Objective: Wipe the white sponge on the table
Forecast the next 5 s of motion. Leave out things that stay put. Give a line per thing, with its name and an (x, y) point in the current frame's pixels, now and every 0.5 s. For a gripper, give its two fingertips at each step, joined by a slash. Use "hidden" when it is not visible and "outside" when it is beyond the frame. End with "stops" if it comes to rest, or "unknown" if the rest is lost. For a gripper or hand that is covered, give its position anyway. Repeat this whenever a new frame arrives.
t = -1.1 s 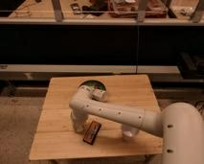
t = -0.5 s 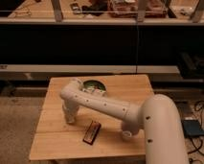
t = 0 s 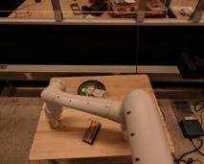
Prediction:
white sponge: (55, 124) (47, 134) (58, 142) (70, 138) (80, 129) (74, 119) (60, 121) (55, 132) (54, 142) (65, 146) (76, 140)
robot's right gripper: (55, 121)/(54, 122) (46, 131)/(45, 132) (58, 141)/(56, 142) (74, 136)/(72, 136) (79, 126)/(78, 126) (74, 117)/(72, 117) (59, 118)/(58, 119) (50, 128)/(49, 128) (51, 141)/(50, 142) (64, 143)/(63, 144) (74, 136)/(73, 137)

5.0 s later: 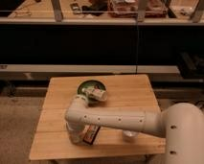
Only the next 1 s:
white sponge: (76, 140) (78, 129) (69, 123)
robot's right gripper: (74, 136)/(73, 137) (77, 126)/(76, 126) (70, 119)/(69, 120)

